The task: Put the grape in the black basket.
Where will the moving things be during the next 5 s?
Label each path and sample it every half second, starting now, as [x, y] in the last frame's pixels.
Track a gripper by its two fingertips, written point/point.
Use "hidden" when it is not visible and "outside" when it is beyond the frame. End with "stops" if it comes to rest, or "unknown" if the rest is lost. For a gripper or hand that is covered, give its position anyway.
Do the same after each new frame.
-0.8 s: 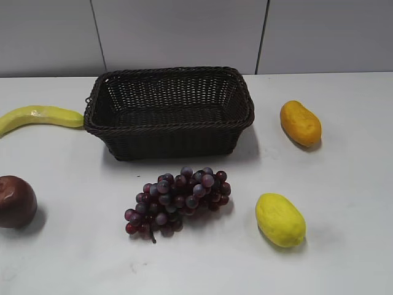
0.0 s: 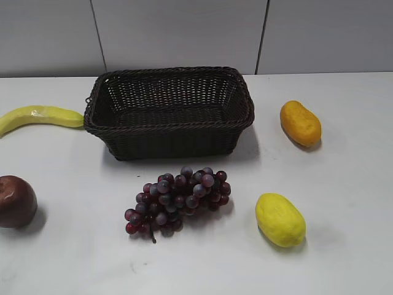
bunch of purple grapes: [178, 201] [178, 201] [178, 201] [178, 201] [178, 201] [179, 202] [175, 186] [161, 142] [148, 98] [187, 38] [192, 61]
robot's right gripper: outside outside [391, 172]/outside [285, 162]/[320, 149] [201, 177]/[232, 157] [161, 194]/[191, 171] [173, 214]/[192, 195] [169, 194]/[182, 182] [131, 94]/[146, 84] [166, 13]/[181, 5] [177, 39]/[191, 33]

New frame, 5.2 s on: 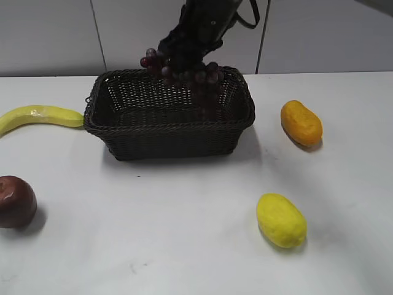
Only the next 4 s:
bunch of purple grapes: [190, 79] [189, 105] [191, 115] stops
robot's right gripper: [176, 67]/[189, 61] [172, 98]/[187, 91] [175, 25]/[202, 14] outside [326, 92]/[364, 71] [384, 195]/outside outside outside outside

